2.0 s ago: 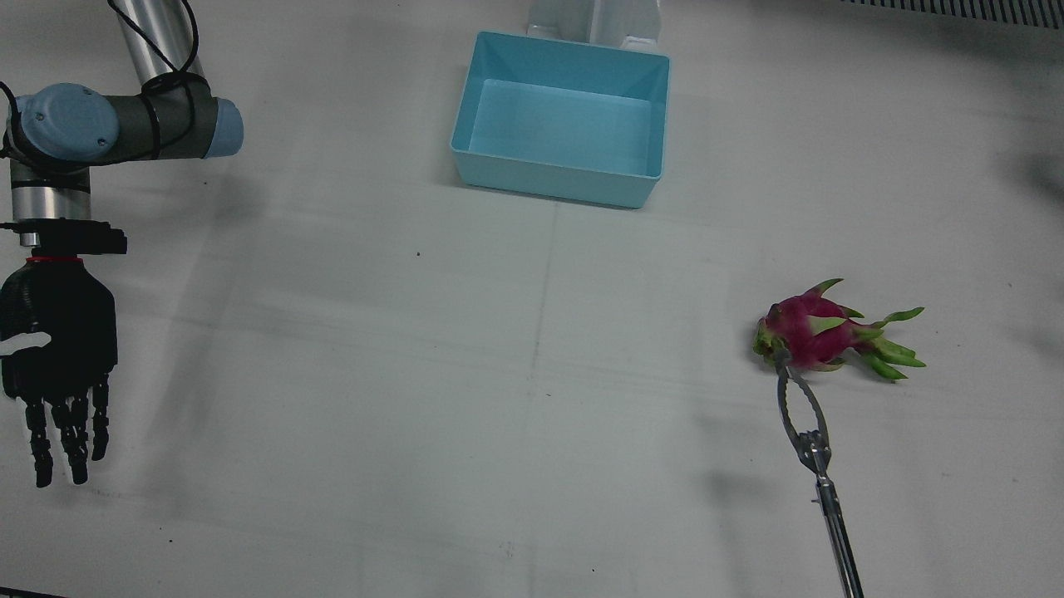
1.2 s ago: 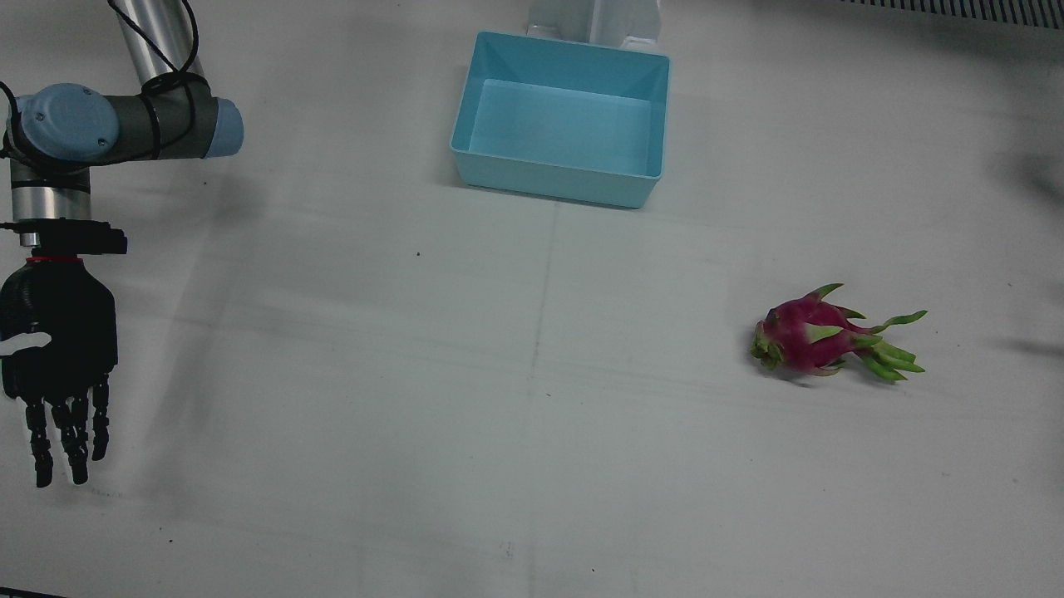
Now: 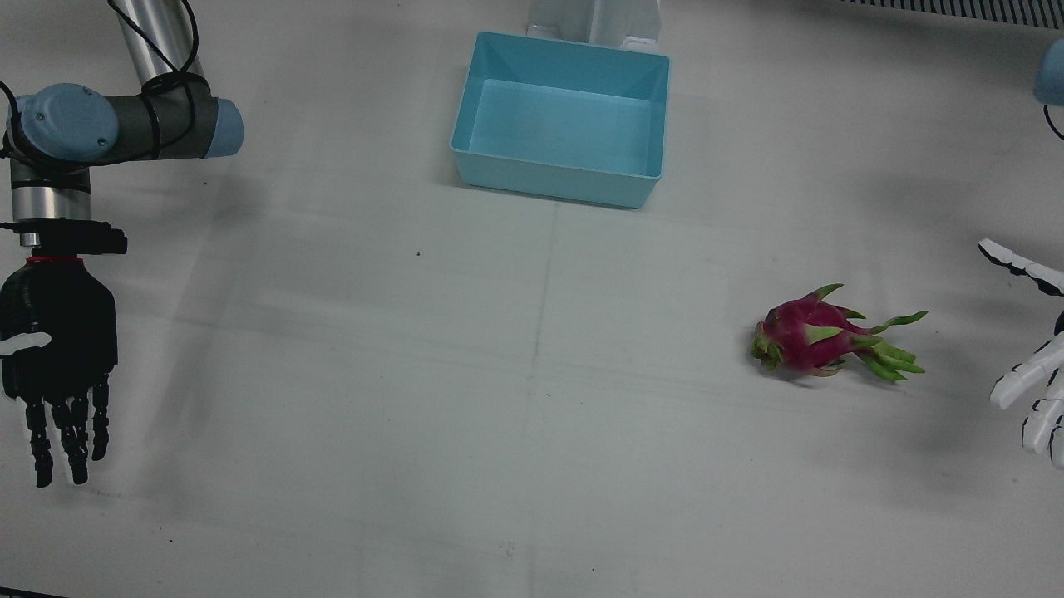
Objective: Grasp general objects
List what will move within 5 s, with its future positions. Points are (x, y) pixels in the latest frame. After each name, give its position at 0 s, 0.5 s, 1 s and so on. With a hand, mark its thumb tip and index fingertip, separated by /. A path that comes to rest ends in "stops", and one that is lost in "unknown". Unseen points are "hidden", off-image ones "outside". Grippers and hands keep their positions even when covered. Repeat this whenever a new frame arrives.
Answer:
right white robot hand: (981, 244)/(996, 402) (975, 243)/(976, 399) (969, 241)/(956, 395) (949, 254)/(928, 388) (917, 277)/(892, 376) (892, 273)/(864, 371) (867, 267)/(837, 365) (844, 261)/(810, 361) (829, 265)/(796, 366) (815, 269)/(782, 371) (806, 275)/(772, 373)

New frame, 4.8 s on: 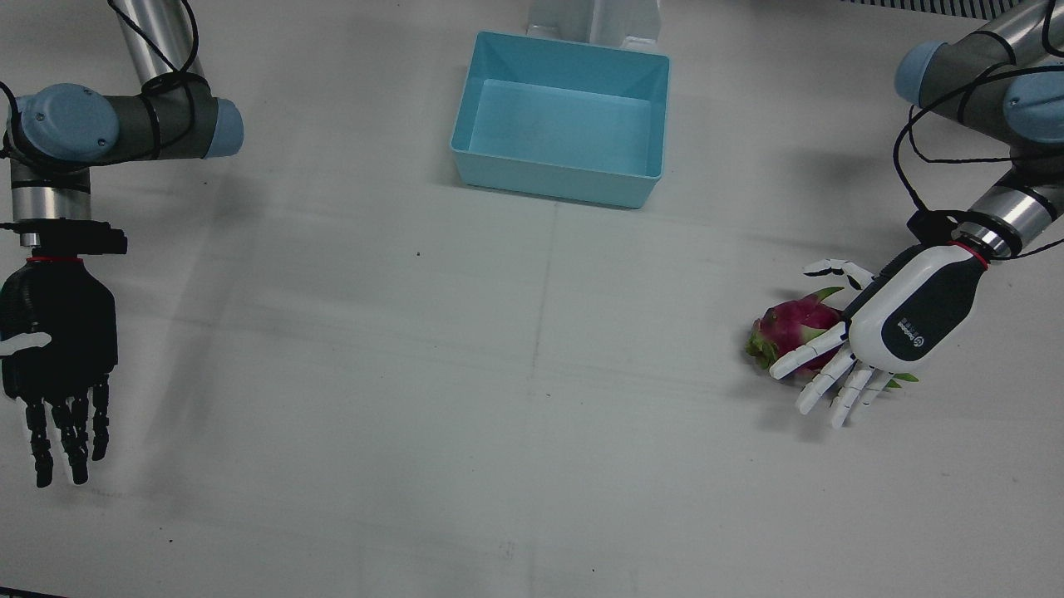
pink dragon fruit: (815, 339) (812, 339) (810, 338) (807, 337) (804, 336) (804, 336) (803, 336) (803, 325) (804, 308) (806, 288) (811, 253)
right white robot hand: (806, 271)/(773, 374) (805, 280)/(770, 371) (803, 283)/(766, 370) (800, 281)/(762, 369) (799, 280)/(760, 369) (803, 284)/(760, 370) (807, 288)/(760, 370) (801, 281)/(760, 360) (790, 269)/(760, 345) (786, 253)/(761, 327) (804, 224)/(767, 294)

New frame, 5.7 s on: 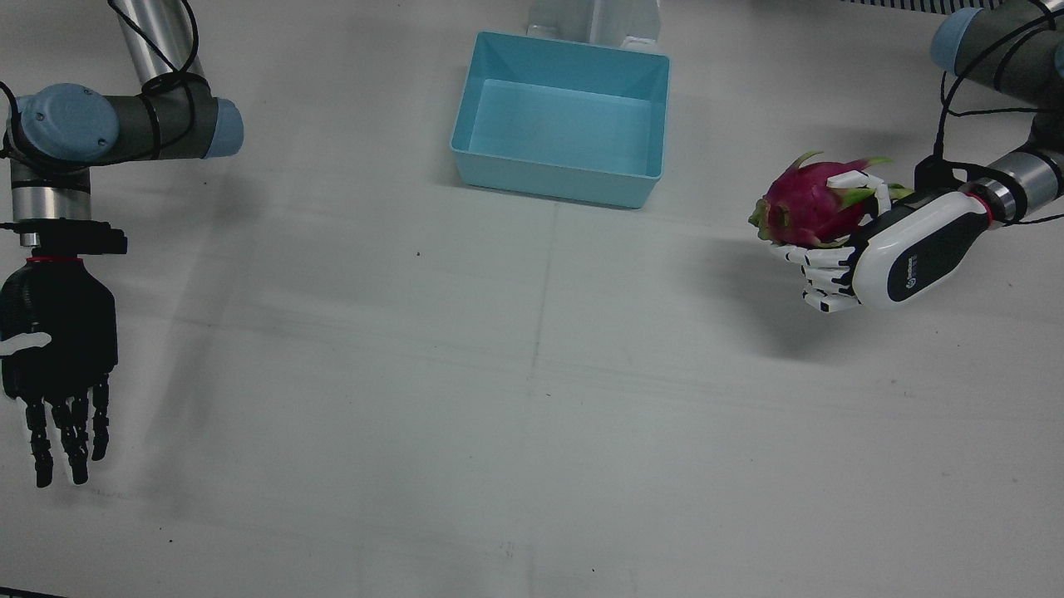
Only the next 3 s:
pink dragon fruit: (818, 204) (757, 155) (696, 107) (662, 93) (629, 81) hidden hidden
right white robot hand: (830, 183)/(775, 248) (775, 131)/(709, 192) (720, 79)/(643, 137) (681, 64)/(610, 118) (643, 51)/(579, 101) (643, 39)/(556, 103) (646, 26)/(533, 108)

